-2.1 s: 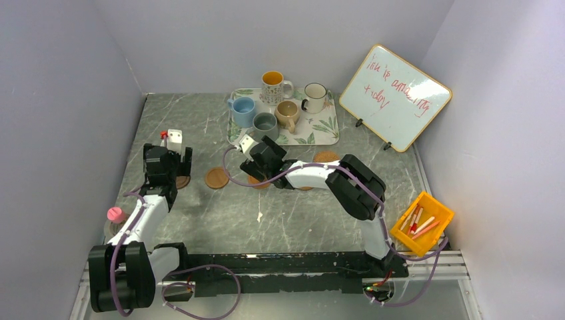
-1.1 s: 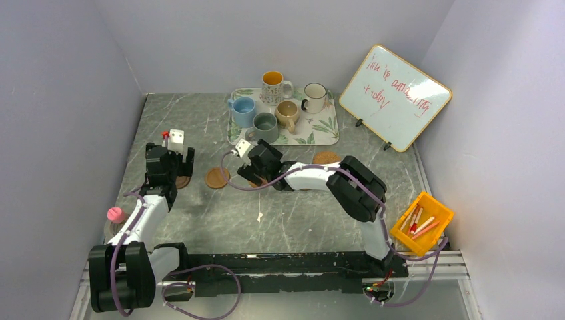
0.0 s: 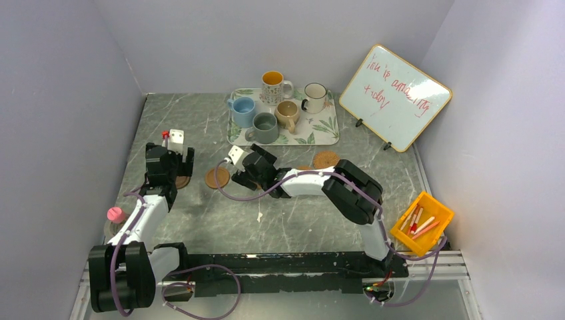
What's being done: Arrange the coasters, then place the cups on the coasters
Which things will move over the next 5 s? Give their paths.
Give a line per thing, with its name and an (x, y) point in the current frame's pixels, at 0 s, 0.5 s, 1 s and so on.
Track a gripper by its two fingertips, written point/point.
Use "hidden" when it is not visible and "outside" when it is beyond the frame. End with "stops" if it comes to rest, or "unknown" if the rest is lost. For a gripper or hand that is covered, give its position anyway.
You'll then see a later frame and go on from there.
robot's left gripper: (159, 157)/(186, 160) (159, 156)/(186, 159) (159, 156)/(186, 159) (159, 156)/(186, 159) (161, 155)/(187, 159) (165, 153)/(191, 158) (167, 152)/(193, 158) (169, 155)/(195, 165) (169, 163)/(195, 173) (172, 166)/(197, 177) (171, 167)/(196, 178)
robot's right gripper: (249, 176)/(262, 156) (250, 172)/(263, 153) (251, 170)/(265, 151) (251, 168)/(266, 150) (252, 173)/(265, 154) (250, 173)/(263, 152) (265, 170)/(277, 148) (294, 158)/(310, 139) (301, 165)/(316, 147) (302, 171)/(315, 152) (297, 172)/(310, 153)

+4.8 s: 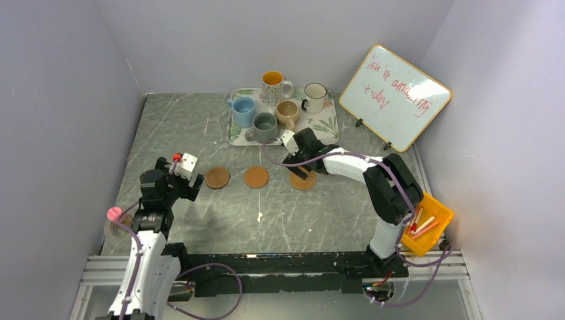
robot's right gripper: (301, 171)/(314, 152) (292, 174)/(306, 155) (294, 168)/(309, 150) (295, 168)/(309, 150) (294, 169)/(308, 151) (294, 170)/(308, 150) (295, 170)/(309, 151) (299, 161)/(314, 142) (317, 151)/(336, 136) (324, 154)/(343, 140) (329, 158)/(347, 144)

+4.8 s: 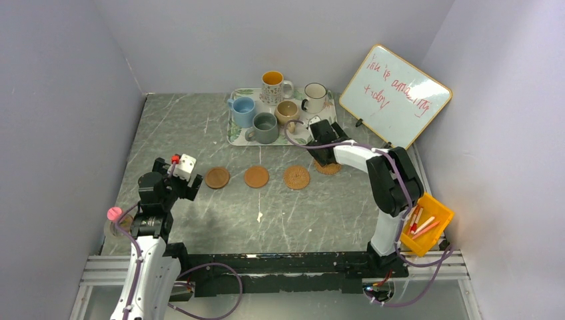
round woven coaster: (328, 163) (332, 168) (335, 173) stops
robot's left gripper: (170, 167)/(195, 178) (170, 167)/(195, 178) (170, 167)/(195, 178) (170, 167)/(195, 178) (170, 167)/(195, 178) (170, 167)/(195, 178) (170, 167)/(195, 178) (170, 168)/(195, 179) (170, 169)/(195, 180) (175, 156)/(199, 169) (190, 147)/(212, 163)
robot's right gripper: (328, 158)/(346, 144) (333, 163)/(351, 149) (335, 167)/(354, 153) (336, 170)/(355, 155) (337, 171)/(355, 156) (337, 172)/(356, 157) (341, 154)/(363, 142) (341, 154)/(363, 142) (338, 152)/(361, 140) (302, 145)/(322, 128) (291, 136)/(311, 120)

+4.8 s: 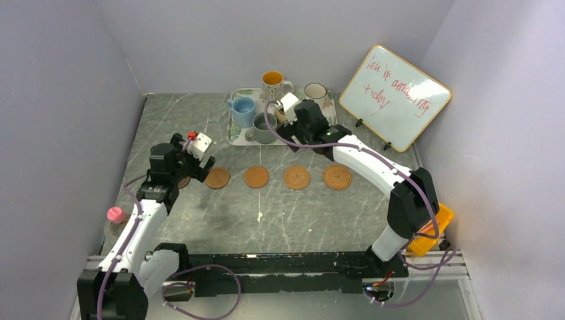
beige ceramic mug: (288, 115) (288, 115) (288, 115) (288, 115) (288, 115) (288, 115) (288, 115) (288, 115) (291, 117) (300, 120) (309, 126)
robot's left gripper: (187, 147)/(209, 162) (195, 149)/(216, 163) (193, 150)/(216, 163) (193, 150)/(216, 163) (195, 152)/(217, 166) stops
robot's right gripper: (292, 139)/(312, 122) (303, 135)/(326, 121) (311, 131)/(335, 121) (314, 126)/(339, 118) (300, 101)/(324, 95) (292, 115)/(313, 108) (285, 123)/(303, 115) (289, 129)/(300, 124) (293, 127)/(296, 126) (311, 132)/(314, 131) (305, 138)/(313, 136)

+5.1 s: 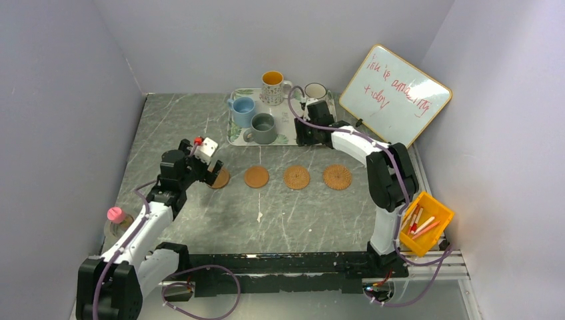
beige ceramic mug: (310, 127) (310, 127) (310, 127) (310, 127) (311, 127) (312, 126) (282, 118) (250, 108) (190, 133) (170, 151) (175, 160)
robot's left gripper: (196, 151)/(218, 165) (233, 118)/(251, 137) (287, 116)/(299, 136) (294, 122)/(308, 139) (298, 131)/(306, 139) (301, 133)/(303, 136) (280, 120)/(282, 123) (235, 114)/(239, 117) (178, 145)/(182, 147) (161, 167)/(165, 168) (167, 174)/(171, 175)
robot's right gripper: (297, 142)/(307, 140) (292, 132)/(313, 123) (342, 124)/(366, 122) (344, 126)/(368, 122) (344, 125)/(368, 122) (342, 125)/(367, 121) (342, 126)/(367, 122) (332, 131)/(355, 126) (320, 136)/(342, 129) (308, 141)/(329, 132) (304, 144)/(325, 134)

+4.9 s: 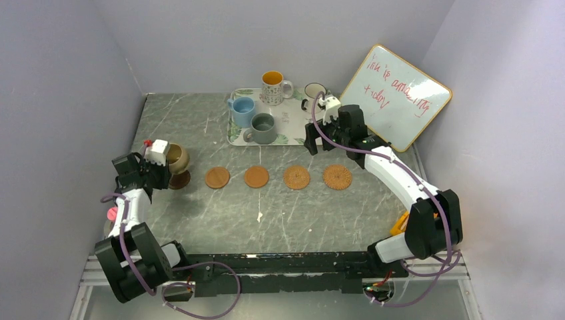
beige ceramic mug: (175, 160) (174, 161) (174, 164) (176, 170) stops
robot's left gripper: (167, 173)/(171, 174) (165, 172)/(169, 173) (165, 176)/(169, 177) (166, 183)/(170, 184) (166, 183)/(170, 185) (166, 184)/(170, 186) (161, 180)/(171, 184) (157, 181)/(171, 186) (148, 174)/(173, 184) (145, 162)/(170, 173) (163, 157)/(186, 169)

